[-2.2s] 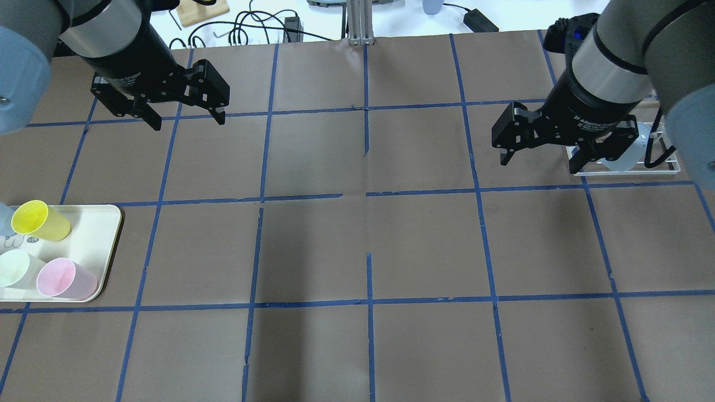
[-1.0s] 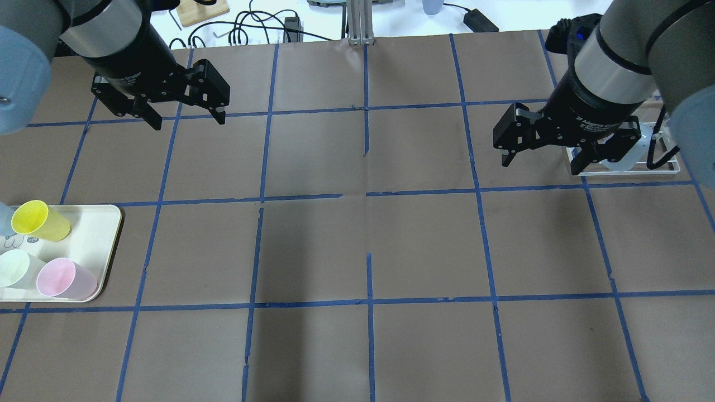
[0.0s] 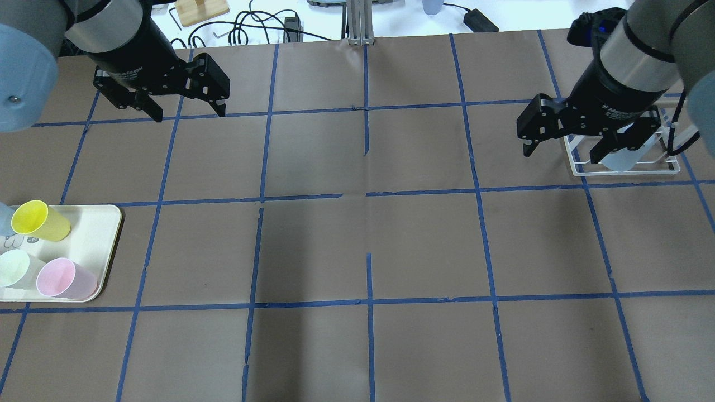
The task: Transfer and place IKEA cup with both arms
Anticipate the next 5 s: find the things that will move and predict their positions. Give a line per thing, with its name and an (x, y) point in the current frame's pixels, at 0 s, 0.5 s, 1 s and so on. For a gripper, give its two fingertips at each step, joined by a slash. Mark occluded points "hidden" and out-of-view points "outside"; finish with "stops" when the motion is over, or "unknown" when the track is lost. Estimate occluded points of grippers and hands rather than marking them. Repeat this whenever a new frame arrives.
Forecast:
light blue cup: (626, 150) (626, 150) (626, 150) (626, 150) (626, 150) (626, 150) (625, 149) (625, 149) (625, 149) (641, 144) (657, 139)
robot's right gripper: (530, 151)/(591, 158) (597, 142)/(653, 143) (620, 135)/(671, 127) (623, 137)/(670, 128) (621, 137)/(665, 128) (615, 141)/(658, 133) (615, 143)/(653, 136) (616, 143)/(651, 137) (620, 142)/(651, 137) (635, 135)/(668, 129) (660, 131)/(698, 123)

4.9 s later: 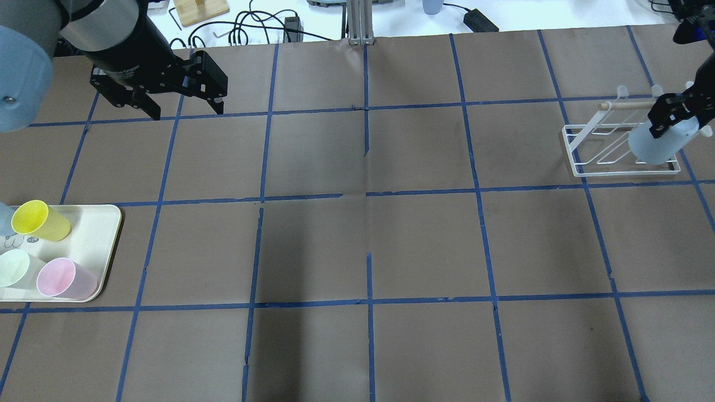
light blue cup: (661, 140) (625, 131) (532, 115) (432, 99) (398, 79) (376, 71) (361, 70) (348, 70) (340, 76) (334, 82) (327, 87)
robot's left gripper: (161, 115)/(219, 109) (161, 115)/(218, 108) (165, 114)/(219, 107) (185, 127)/(221, 100) (240, 117)/(253, 69) (280, 106)/(286, 49) (299, 94)/(304, 33) (310, 85)/(315, 22) (312, 72)/(315, 10) (322, 66)/(325, 27) (334, 61)/(336, 52)
robot's right gripper: (658, 131)/(695, 124) (634, 125)/(669, 119) (511, 108)/(533, 114) (443, 86)/(454, 108) (410, 62)/(412, 102) (391, 57)/(391, 101) (378, 50)/(377, 96) (367, 53)/(368, 100) (362, 56)/(363, 102) (347, 65)/(350, 111) (346, 64)/(349, 110)

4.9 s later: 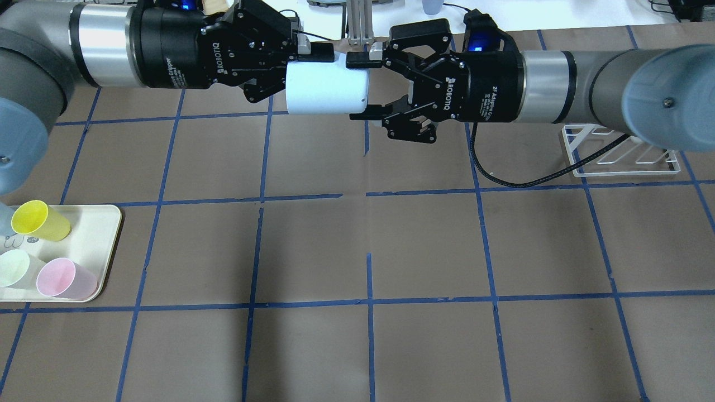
light blue cup: (327, 87) (325, 85) (317, 91) (255, 132) (177, 155) (92, 172) (63, 190) (63, 204) (69, 217) (75, 227) (79, 228)
robot's left gripper: (334, 64)/(336, 48) (334, 59)/(335, 55) (328, 67)/(328, 63) (278, 113)/(280, 111) (191, 145)/(194, 144) (110, 164)/(112, 164) (78, 189)/(80, 189) (85, 210)/(87, 210) (92, 221)/(93, 221) (84, 220)/(99, 222) (59, 207)/(98, 210)
robot's right gripper: (346, 64)/(349, 110) (347, 61)/(350, 111) (371, 45)/(374, 112) (454, 77)/(468, 132) (476, 116)/(514, 156) (479, 157)/(534, 177) (498, 154)/(560, 170) (504, 164)/(567, 178) stops

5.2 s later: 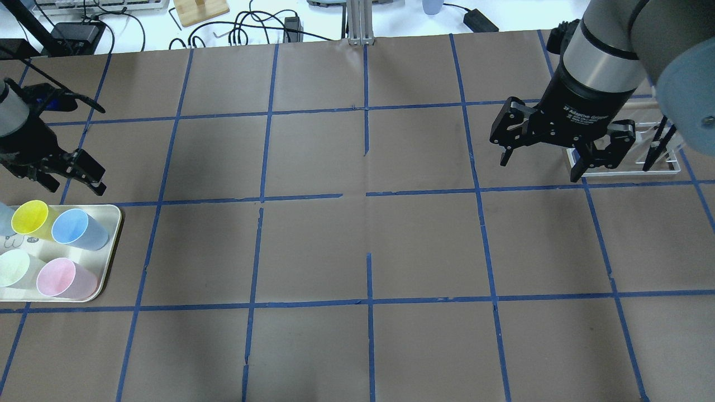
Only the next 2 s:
robot's left gripper: (59, 189)/(102, 192) (100, 143)/(152, 142) (162, 138)/(219, 137) (181, 132)/(238, 131) (181, 131)/(238, 131)

